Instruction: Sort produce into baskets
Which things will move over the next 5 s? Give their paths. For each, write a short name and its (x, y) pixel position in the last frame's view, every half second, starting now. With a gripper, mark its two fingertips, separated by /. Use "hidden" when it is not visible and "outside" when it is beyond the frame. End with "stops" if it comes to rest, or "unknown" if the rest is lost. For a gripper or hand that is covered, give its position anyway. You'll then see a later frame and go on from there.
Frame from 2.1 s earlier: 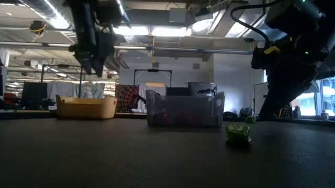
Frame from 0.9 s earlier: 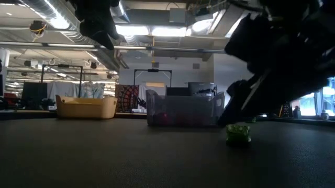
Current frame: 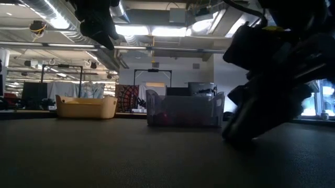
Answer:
left gripper: (112, 50)/(117, 39) (113, 50)/(119, 40) (113, 49)/(119, 40) (113, 49)/(119, 40) (114, 49)/(119, 40) (114, 49)/(119, 40) (101, 45)/(101, 31) (52, 59)/(56, 57) outside outside outside
right gripper: (223, 136)/(233, 145) (291, 84)/(300, 91) outside outside outside outside (287, 24)/(291, 27) (254, 61)/(258, 65) (246, 77)/(250, 81) (245, 80)/(249, 84) (245, 80)/(250, 84)

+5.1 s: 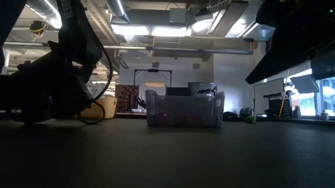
red strawberry: hidden hidden hidden (11, 113) (14, 116) (18, 120) (29, 117) (80, 94) (154, 62) (171, 92) (164, 118)
left gripper: outside outside outside (7, 113)/(14, 107) (10, 120)/(18, 115) (13, 127)/(21, 122) (21, 124)/(30, 118) (73, 100)/(82, 93) (152, 69)/(157, 60) (173, 72)/(179, 65) (165, 59)/(169, 52)

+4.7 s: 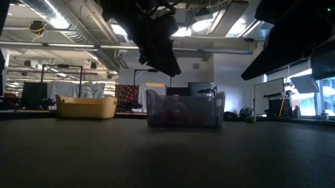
red strawberry: (169, 116) (161, 120) stops
green vegetable: hidden hidden hidden hidden hidden hidden hidden hidden (9, 55) (104, 34) (153, 14)
left gripper: (173, 77)/(180, 74) (160, 47)/(163, 37) (92, 32)/(97, 15) outside outside outside outside outside (1, 65)/(19, 50) (95, 46)/(109, 28) (148, 25)/(161, 10)
right gripper: (241, 76)/(245, 80) (241, 76)/(245, 80) (241, 76)/(245, 80) (242, 77)/(245, 81) (243, 78)/(247, 83) (243, 78)/(247, 83) (243, 78)/(247, 83) (242, 75)/(246, 80) (237, 51)/(235, 62) (204, 20)/(206, 29) (179, 19)/(213, 40)

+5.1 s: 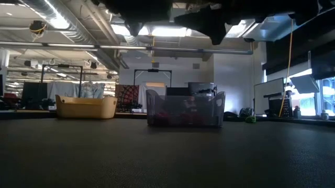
green vegetable: (160, 10) (163, 7) (166, 5) (169, 2) (169, 2) (178, 4) (202, 6) hidden hidden hidden hidden
left gripper: (156, 20)/(169, 7) (158, 17)/(169, 6) (160, 14)/(170, 4) (162, 11)/(170, 2) (161, 13)/(170, 5) (152, 25)/(162, 18) (135, 45)/(130, 25) (134, 51)/(129, 32) (135, 51)/(131, 33) (137, 51)/(134, 36) (138, 51)/(135, 36)
right gripper: (175, 20)/(216, 44) (176, 14)/(214, 41) (176, 8)/(212, 39) (177, 2)/(210, 36) (177, 2)/(209, 37) (182, 4)/(213, 35) (222, 3)/(247, 26) (277, 5)/(296, 24) outside outside outside

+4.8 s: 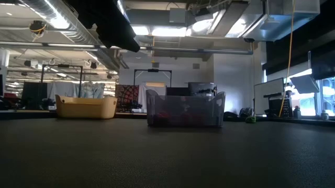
small green sprout: (250, 120) (250, 120) (250, 120) (250, 120) (250, 120) (250, 120) (250, 120) (250, 120) (252, 115) (257, 105) (260, 98)
left gripper: (138, 51)/(135, 36) (138, 51)/(136, 36) (141, 53)/(139, 39) (143, 55)/(143, 42) (144, 54)/(144, 41) stops
right gripper: outside outside outside (257, 88)/(265, 85) (249, 98)/(262, 94) (242, 109)/(257, 105) (238, 117)/(252, 114) (241, 121)/(251, 118) (247, 119)/(254, 116) (251, 108)/(259, 107) (253, 101)/(261, 102)

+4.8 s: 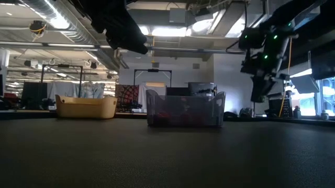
left gripper: (146, 53)/(146, 41) (146, 53)/(146, 41) (146, 53)/(146, 41) (146, 54)/(146, 41) (145, 55)/(145, 42) (143, 53)/(142, 39) (138, 48)/(135, 29) (53, 41)/(61, 30) (4, 34)/(8, 29) outside outside
right gripper: (253, 101)/(261, 102) outside outside outside outside outside outside outside (253, 26)/(255, 38) (247, 35)/(251, 44) (247, 45)/(251, 52)

